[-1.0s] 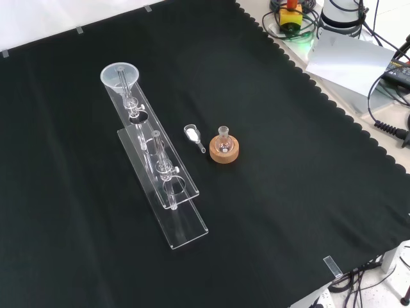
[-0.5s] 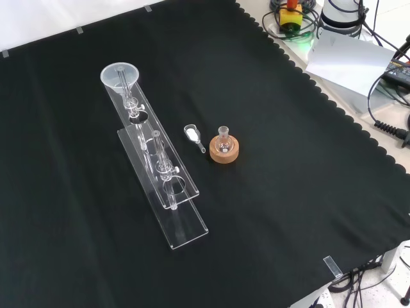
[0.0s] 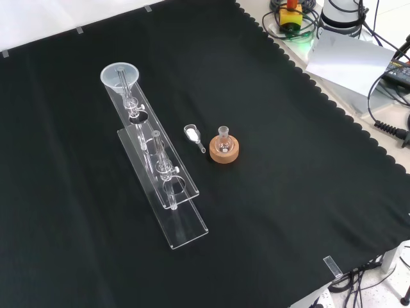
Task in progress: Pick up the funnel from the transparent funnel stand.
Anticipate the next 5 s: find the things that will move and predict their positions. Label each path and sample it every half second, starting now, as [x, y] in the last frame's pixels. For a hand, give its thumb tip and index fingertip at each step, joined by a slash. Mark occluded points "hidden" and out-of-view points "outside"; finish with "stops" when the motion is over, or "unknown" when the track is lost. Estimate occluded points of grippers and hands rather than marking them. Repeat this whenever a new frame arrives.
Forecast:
five-fingered robot hand: outside outside outside [135, 10]/[92, 3] [137, 39]/[89, 33] [142, 54]/[90, 51] [147, 64]/[91, 64] [152, 74]/[93, 76] [153, 77]/[92, 81] [153, 78]/[91, 85] [152, 79]/[92, 87]

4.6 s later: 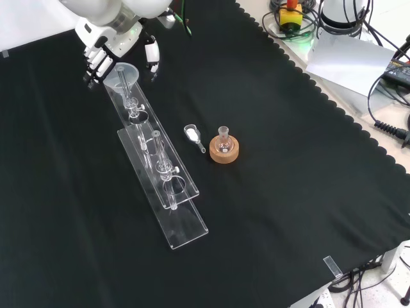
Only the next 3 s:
translucent plastic funnel: [120, 82] [120, 82] [120, 82] [123, 81] [122, 73] [120, 55] [127, 38]
five-fingered robot hand: [152, 78]/[91, 85] [152, 79]/[92, 87] [151, 80]/[93, 89] [152, 79]/[97, 89] [150, 72]/[94, 78] [149, 56]/[90, 59] [156, 40]/[97, 41]

